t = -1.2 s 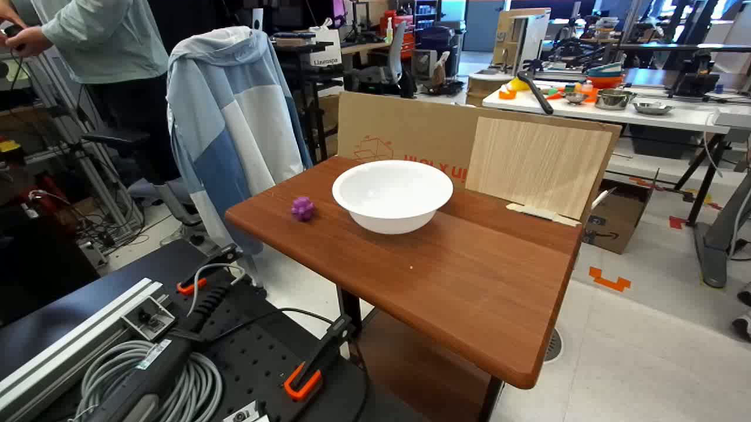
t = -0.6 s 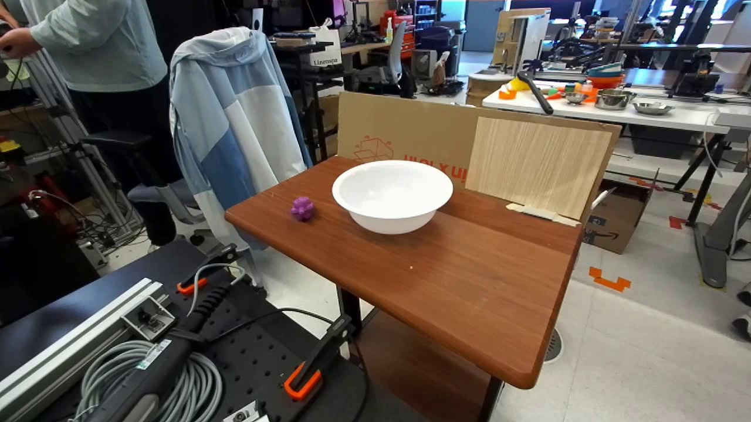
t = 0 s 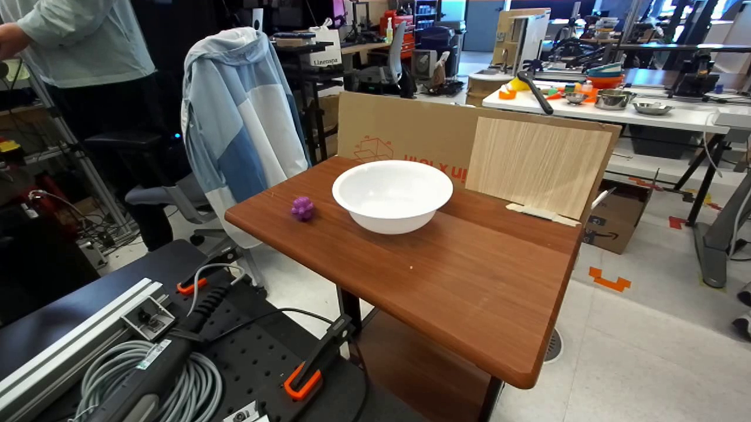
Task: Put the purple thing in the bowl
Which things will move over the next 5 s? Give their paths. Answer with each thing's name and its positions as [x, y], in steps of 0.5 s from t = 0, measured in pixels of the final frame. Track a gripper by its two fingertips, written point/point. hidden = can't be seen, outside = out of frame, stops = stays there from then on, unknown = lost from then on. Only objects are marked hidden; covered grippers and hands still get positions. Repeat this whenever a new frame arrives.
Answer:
gripper: outside/[167, 3] [276, 33]/[209, 36] [266, 43]/[191, 42] [253, 61]/[172, 54] [253, 64]/[174, 58] [293, 99]/[235, 100] [329, 160]/[277, 157] [332, 161]/[286, 159] [310, 148]/[265, 147] [329, 168]/[284, 165] [324, 194]/[279, 188]

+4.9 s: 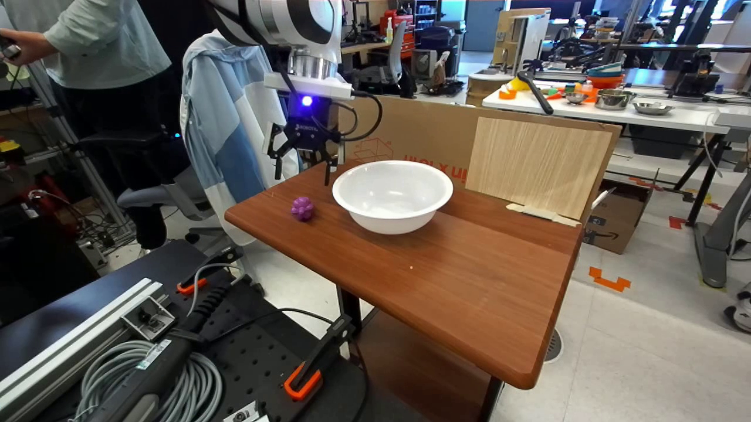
purple toy grapes: [303, 209] [303, 209] [301, 194] [298, 173] [306, 151] [346, 128] [359, 147] [363, 182] [371, 180] [380, 176] [378, 183]
gripper: [325, 186]/[281, 181] [319, 199]/[279, 193] [313, 202]/[296, 199] [308, 190]/[297, 189] [309, 131]/[298, 130] [356, 116]/[343, 115] [367, 137]/[354, 135] [374, 175]/[361, 172] [379, 194]/[365, 190] [390, 173]/[377, 169] [392, 167]/[377, 163]

